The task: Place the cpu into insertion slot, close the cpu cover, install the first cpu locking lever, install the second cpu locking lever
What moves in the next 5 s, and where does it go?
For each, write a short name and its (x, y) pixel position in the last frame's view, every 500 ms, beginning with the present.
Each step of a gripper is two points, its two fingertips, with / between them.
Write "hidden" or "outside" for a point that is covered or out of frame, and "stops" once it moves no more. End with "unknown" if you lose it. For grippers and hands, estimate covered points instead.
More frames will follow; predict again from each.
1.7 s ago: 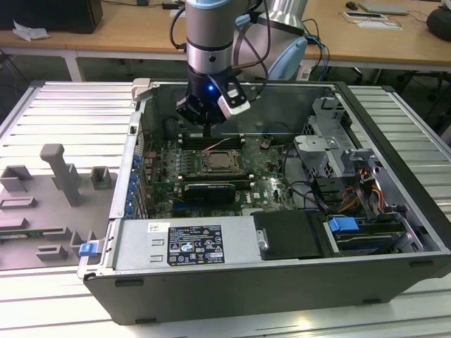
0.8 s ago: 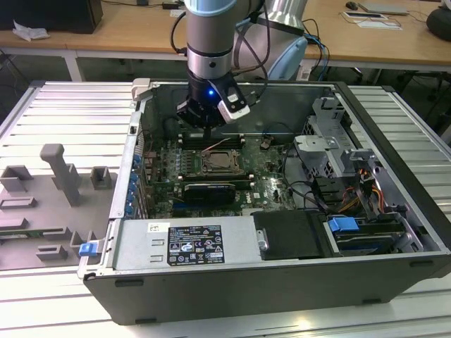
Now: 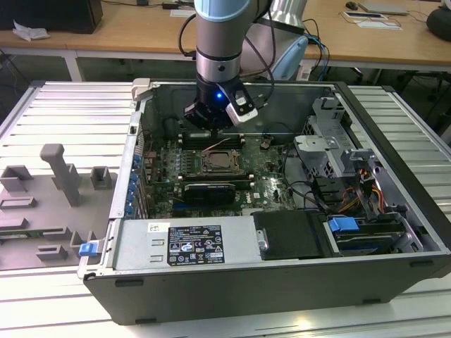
gripper: (214, 141)/(214, 141) (217, 142)/(217, 142) (220, 142)/(220, 142) (220, 142)/(220, 142) (220, 142)/(220, 142) (220, 142)/(220, 142) (221, 143)/(221, 143) (224, 144)/(224, 144) (225, 145)/(225, 145) stops

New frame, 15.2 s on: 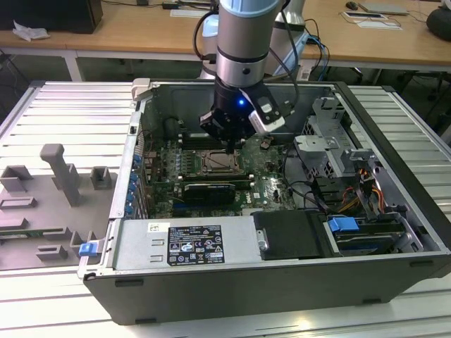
gripper: (230, 153)/(230, 153) (230, 156)/(230, 156) (230, 156)/(230, 156) (231, 157)/(230, 157) (231, 157)/(230, 157) (231, 158)/(230, 158) (230, 159)/(230, 159) (227, 161)/(227, 161) (223, 163)/(222, 163) (217, 165)/(217, 165) (216, 168)/(216, 168)

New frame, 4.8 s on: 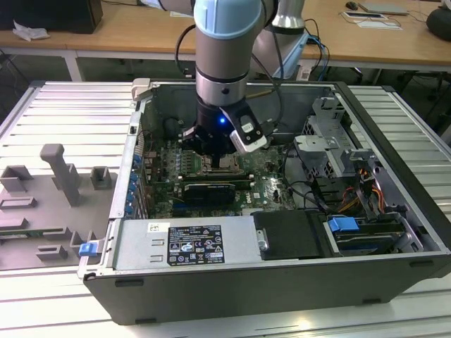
gripper: (216, 167)/(216, 167) (216, 170)/(215, 170) (216, 170)/(215, 170) (216, 170)/(215, 170) (215, 170)/(215, 170) (215, 170)/(215, 170) (215, 170)/(215, 170) (213, 172)/(213, 172) (209, 173)/(209, 173) (206, 174)/(205, 174) (203, 174)/(203, 174)

